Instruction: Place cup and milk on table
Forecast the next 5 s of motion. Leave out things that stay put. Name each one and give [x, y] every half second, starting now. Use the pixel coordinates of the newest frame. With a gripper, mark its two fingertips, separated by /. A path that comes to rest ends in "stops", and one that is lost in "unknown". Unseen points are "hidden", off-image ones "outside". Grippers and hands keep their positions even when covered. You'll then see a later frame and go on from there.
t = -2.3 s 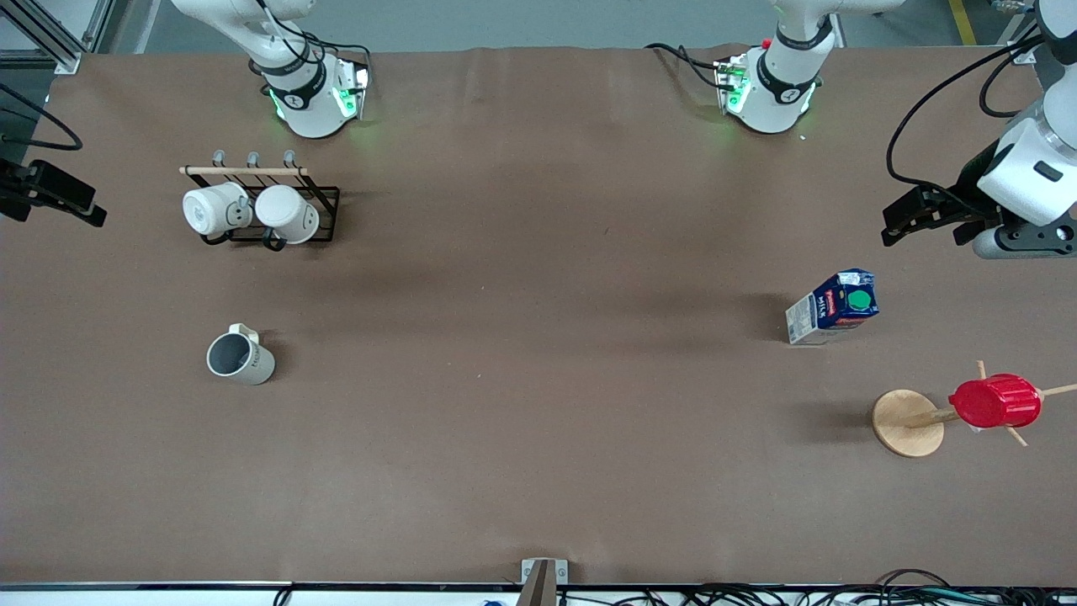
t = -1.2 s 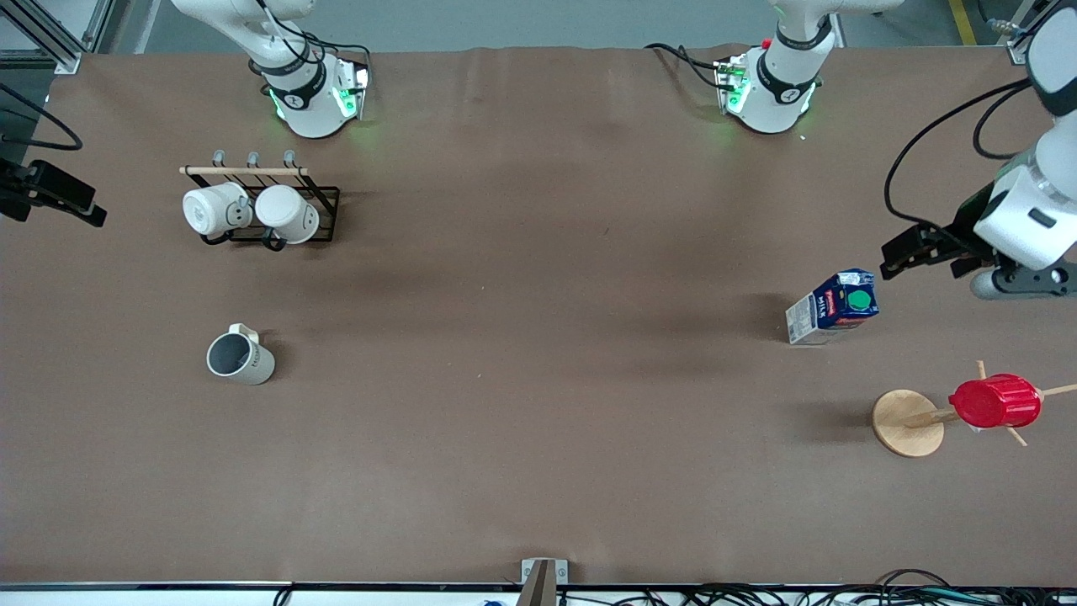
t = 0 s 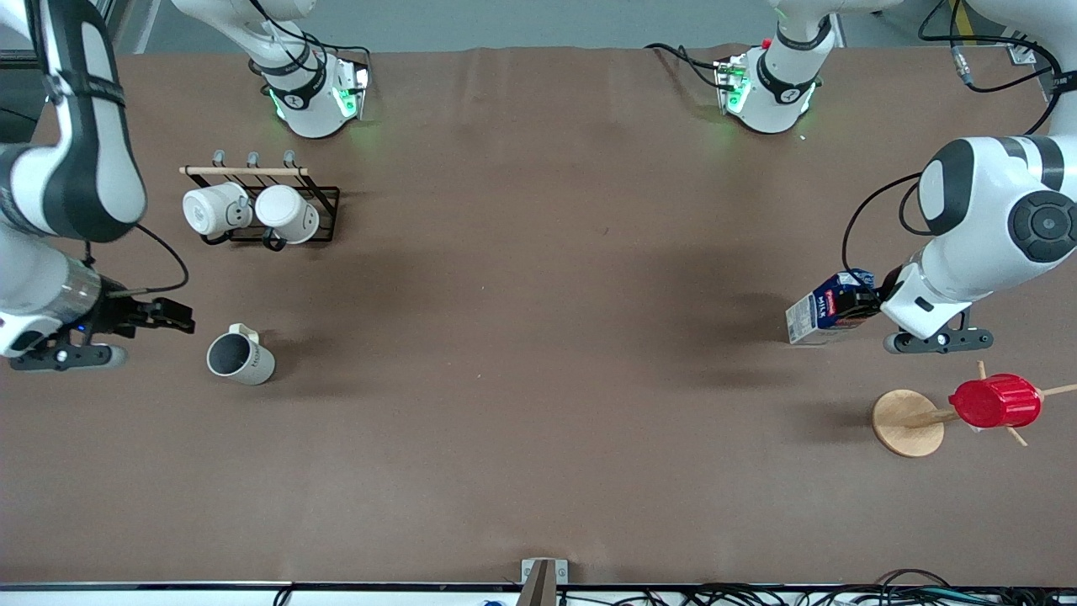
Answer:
grey mug: [239, 355] [240, 356] [240, 356] [243, 357] [339, 343] [435, 330] [475, 329] [515, 327] [538, 327] stops
blue and white milk carton: [831, 308] [831, 308] [831, 308] [831, 308] [832, 309] [833, 310] [827, 322] [821, 334] [787, 340] [714, 336] [641, 332]
robot's left gripper: [843, 314]/[895, 311] [837, 311]/[887, 308] [833, 307]/[883, 304] [830, 304]/[879, 301] [838, 304]/[866, 303] [839, 304]/[865, 303] [841, 306]/[867, 305] [850, 324]/[874, 323] [806, 344]/[831, 346] [717, 351]/[740, 352] [644, 325]/[667, 325]
robot's right gripper: [134, 332]/[189, 328] [166, 363]/[216, 355] [192, 368]/[229, 361] [214, 366]/[217, 365] [259, 362]/[261, 361] [408, 339]/[411, 339] [494, 335]/[497, 335] [518, 329]/[520, 329] [517, 330]/[524, 330] [483, 338]/[525, 339] [263, 323]/[322, 345]

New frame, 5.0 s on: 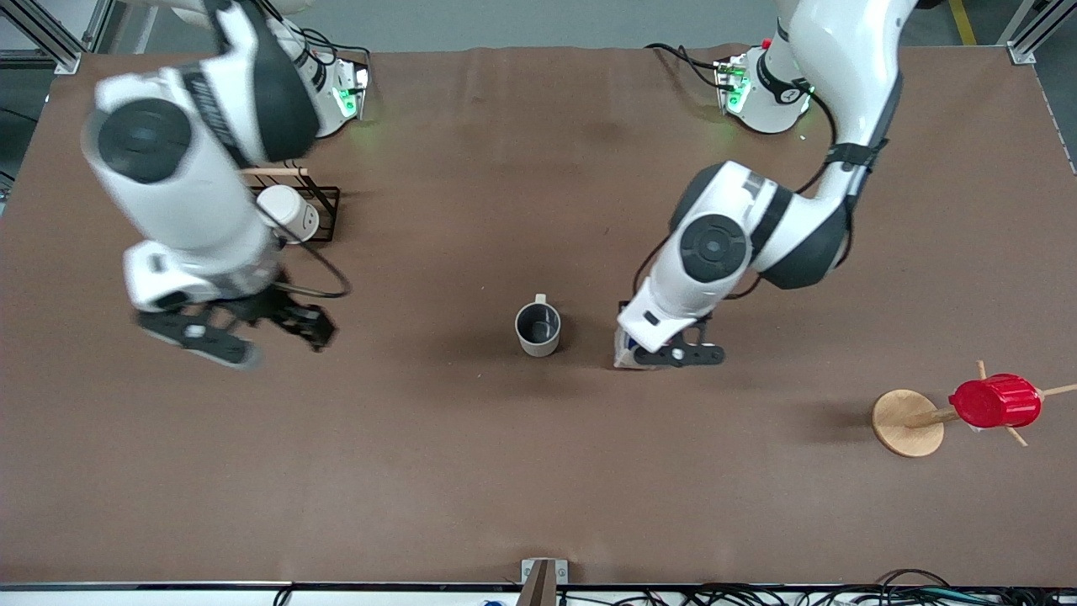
blue and white milk carton: [640, 332] [603, 317] [597, 315] stops
robot's left gripper: [642, 325]/[665, 325] [598, 303]/[620, 303] [595, 301]/[617, 301] [592, 304]/[614, 305] [591, 309]/[613, 309] [587, 309]/[611, 309] [576, 313]/[629, 314] [635, 319]/[694, 314] [720, 306]/[783, 299] [776, 295]/[840, 289] [822, 281]/[885, 276]
robot's right gripper: [258, 322]/[317, 345] [77, 251]/[149, 269] [9, 207]/[84, 219] [20, 213]/[94, 222] [25, 220]/[99, 227] [17, 220]/[91, 226] [17, 220]/[92, 226] [18, 220]/[92, 226] [18, 220]/[92, 225] [28, 222]/[100, 225] [30, 222]/[101, 225]

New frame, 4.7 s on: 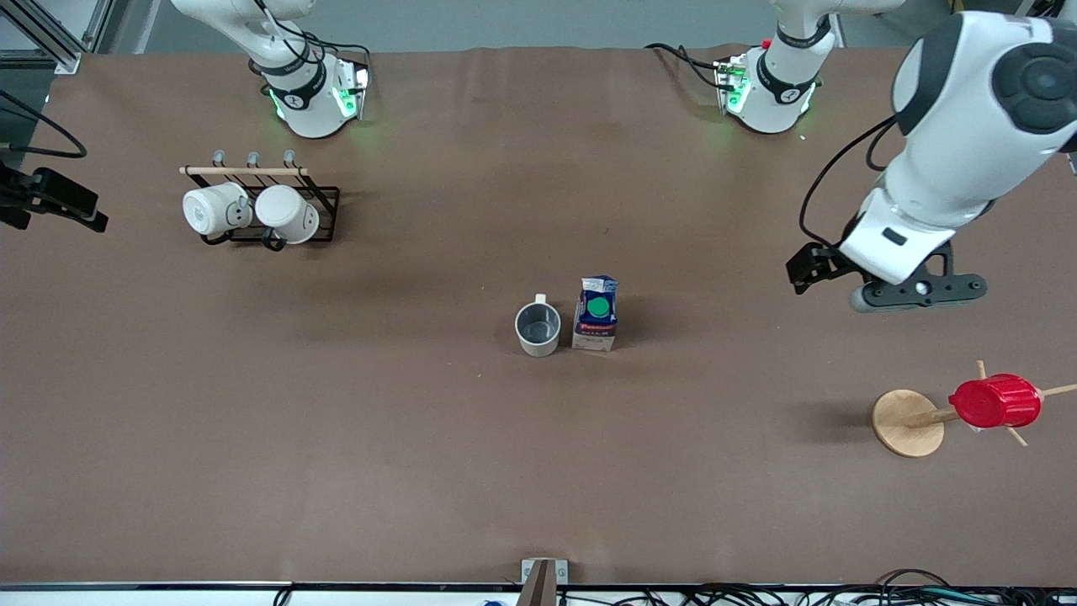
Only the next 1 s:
robot's left gripper: [799, 290]/[863, 284] [842, 271]/[908, 268] [849, 239]/[917, 236]

